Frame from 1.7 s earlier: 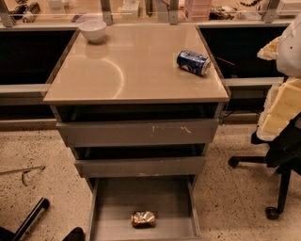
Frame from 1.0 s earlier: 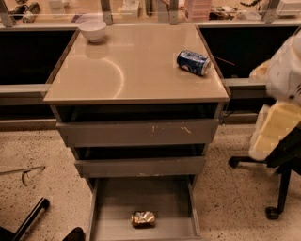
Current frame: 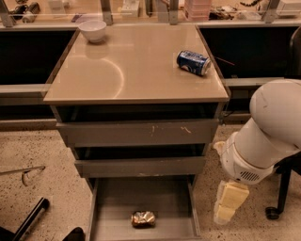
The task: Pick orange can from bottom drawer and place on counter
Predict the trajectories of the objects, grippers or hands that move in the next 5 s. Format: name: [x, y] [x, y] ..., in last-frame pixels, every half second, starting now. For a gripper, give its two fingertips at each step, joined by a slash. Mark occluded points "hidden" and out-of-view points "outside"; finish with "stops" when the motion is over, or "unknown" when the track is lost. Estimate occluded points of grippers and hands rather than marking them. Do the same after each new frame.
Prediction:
robot gripper: [214, 146]/[220, 222] [203, 149]/[209, 221] [186, 157]/[191, 221] [172, 163]/[175, 219] [171, 160]/[174, 217] [170, 169]/[173, 223] [166, 179]/[168, 230] [162, 183]/[164, 232] [162, 185]/[163, 233] [158, 192]/[157, 237] [155, 196]/[153, 239]

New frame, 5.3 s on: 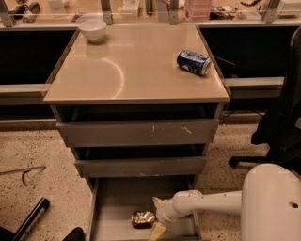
crushed orange can: [143, 219] [143, 219] [143, 219] [143, 219] [143, 219] [143, 218] [142, 216] [143, 216] [141, 209] [135, 203] [133, 203]
robot gripper: [153, 198]/[151, 239] [150, 194]/[148, 235] [146, 193]/[144, 232] [144, 194]/[143, 232] [142, 198]/[141, 232] [140, 202]/[138, 229] [138, 208]/[138, 224] [138, 208]/[138, 224] [136, 201]/[136, 218] [131, 194]/[131, 213] [128, 195]/[129, 214]

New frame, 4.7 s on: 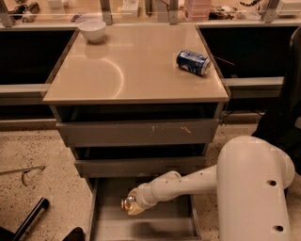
crushed orange can: [133, 203] [133, 204] [129, 201] [124, 197] [120, 192] [109, 189] [93, 179] [80, 170] [76, 155] [70, 133] [67, 123]
robot gripper: [128, 194]/[129, 213] [128, 195]/[129, 214] [123, 193]/[125, 213] [118, 188]/[120, 209] [114, 182]/[116, 204] [104, 179]/[106, 202] [87, 168]/[92, 193] [74, 158]/[81, 184] [69, 143]/[78, 170] [63, 120]/[73, 149] [60, 110]/[71, 139]

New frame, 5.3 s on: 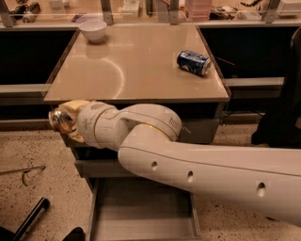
crushed orange can: [65, 121] [77, 94] [91, 80] [102, 73] [105, 68] [107, 65] [107, 68] [107, 75] stops
robot gripper: [59, 107]/[70, 136] [71, 80]/[81, 109] [86, 67]/[94, 95] [99, 60]/[103, 87] [102, 55]/[105, 82] [104, 52]/[106, 79] [105, 55]/[107, 82] [105, 61]/[105, 88] stops

